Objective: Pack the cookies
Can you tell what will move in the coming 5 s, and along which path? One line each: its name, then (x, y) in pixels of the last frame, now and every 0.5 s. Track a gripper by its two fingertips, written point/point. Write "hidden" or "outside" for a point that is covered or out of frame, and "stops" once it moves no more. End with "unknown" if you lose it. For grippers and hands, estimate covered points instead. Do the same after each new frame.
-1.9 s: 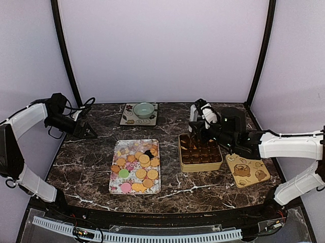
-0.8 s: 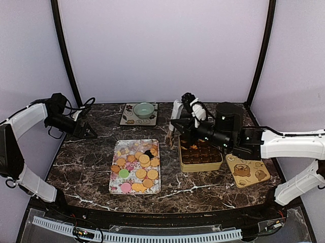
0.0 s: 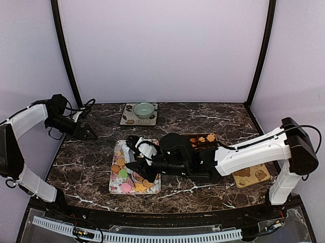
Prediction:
white-handled tongs: (130, 166) (140, 165) (145, 166) (142, 168) (142, 167) (162, 139) (191, 124) (207, 125) stops
round brown cookie: (148, 183) (148, 183) (148, 183) (147, 184) (148, 184) (161, 158) (188, 143) (205, 144) stops
robot's right gripper: (126, 165)/(131, 158) (138, 164)/(142, 157) (143, 164)/(149, 157) (138, 169)/(143, 161) (138, 167)/(142, 160) (153, 133)/(159, 127) (201, 120)/(207, 117) (206, 121)/(212, 118) stops

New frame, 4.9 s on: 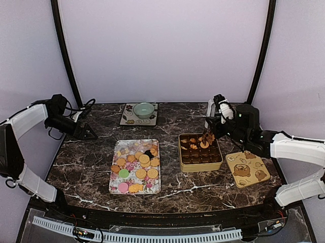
white-handled tongs: (209, 122) (208, 124) (208, 124) (209, 123) (209, 123) (208, 123) (204, 124) (206, 123) (204, 121) (197, 119) (160, 121)
robot's right gripper: (207, 118)/(213, 115) (205, 120)/(210, 117) (205, 119)/(211, 116) (207, 120)/(213, 117) (206, 119)/(211, 117) (207, 118)/(211, 116) (201, 121)/(208, 118) (202, 117)/(207, 115) (202, 118)/(206, 115) (198, 116)/(201, 113) (159, 117)/(162, 113)

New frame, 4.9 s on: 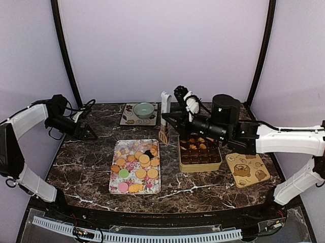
white-handled tongs: (165, 118) (117, 143) (111, 148) (107, 152) (107, 152) (111, 154) (115, 153) (119, 149) (121, 149) stops
brown leaf-shaped cookie: (115, 169) (115, 169) (115, 169) (115, 169) (115, 169) (116, 165) hidden (117, 162) (118, 166) stops
robot's left gripper: (88, 137)/(97, 138) (86, 138)/(96, 139) (85, 139)/(95, 141) (86, 141)/(95, 142) (94, 139)/(101, 138) (104, 142)/(108, 144) (105, 144)/(109, 147) (105, 145)/(109, 148) (104, 144)/(108, 147) stops
robot's right gripper: (163, 115)/(166, 112) (113, 142)/(118, 136) (104, 147)/(109, 138) (103, 152)/(108, 144) (102, 151)/(108, 143) (107, 157)/(114, 148) (109, 153)/(114, 146) (114, 148)/(119, 143) (118, 145)/(123, 141) (118, 148)/(123, 143) (118, 148)/(123, 143)

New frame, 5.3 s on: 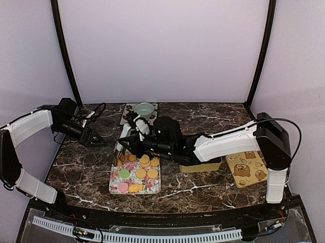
white-handled tongs: (122, 144) (172, 124) (211, 127) (220, 128) (219, 128) (218, 127) (188, 126) (145, 128) (127, 136) (126, 139) (127, 140)
brown leaf-shaped cookie: (118, 162) (163, 140) (203, 141) (213, 143) (213, 143) (212, 145) (211, 146) hidden hidden hidden hidden
robot's left gripper: (101, 141)/(106, 144) (96, 137)/(102, 140) (95, 137)/(101, 140) (95, 137)/(101, 140) (95, 137)/(102, 140) (95, 137)/(102, 140) (94, 137)/(101, 140) (90, 139)/(98, 140) stops
robot's right gripper: (120, 140)/(125, 136) (171, 118)/(177, 114) (217, 120)/(223, 118) (219, 124)/(225, 122) (217, 122)/(223, 120) (215, 123)/(223, 120) (193, 116)/(200, 112) (137, 127)/(144, 122) (120, 134)/(126, 129) (122, 136)/(127, 130) (124, 138)/(129, 132)

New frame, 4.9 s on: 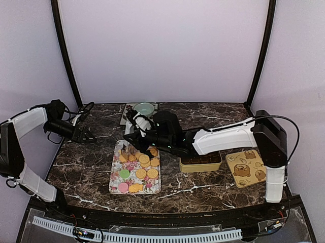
white-handled tongs: (128, 140) (118, 140) (120, 143) (120, 143) (124, 138) (151, 125) (188, 126) (189, 130) (190, 128) (174, 122) (156, 125)
golden flower-shaped cookie: (123, 158) (121, 159) (123, 159) (124, 158) (126, 154) (148, 143) (184, 144) (187, 148) (185, 153) (184, 154) hidden
robot's right gripper: (124, 138)/(129, 132) (114, 137)/(119, 131) (115, 141)/(120, 135) (115, 141)/(118, 137) (118, 133)/(121, 129) (155, 118)/(159, 115) (185, 120)/(189, 117) (187, 125)/(191, 122) (187, 123)/(193, 119) (176, 117)/(182, 113) (123, 132)/(129, 125)

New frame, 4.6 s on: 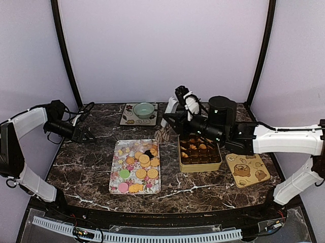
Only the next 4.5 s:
white-handled tongs: (167, 119) (152, 127) (137, 135) (122, 143) (121, 143) (126, 139) (125, 139) (118, 151) (117, 148) (118, 148)
golden swirl cookie: (130, 160) (130, 160) (130, 160) (130, 160) (131, 159) (131, 157) (132, 156) (124, 165) stops
robot's right gripper: (163, 116)/(169, 111) (119, 139)/(125, 132) (116, 139)/(122, 133) (117, 141)/(123, 134) (118, 140)/(123, 134) (121, 136)/(127, 130) (122, 137)/(127, 131) (114, 149)/(119, 142) (113, 146)/(118, 138) (113, 145)/(119, 138)

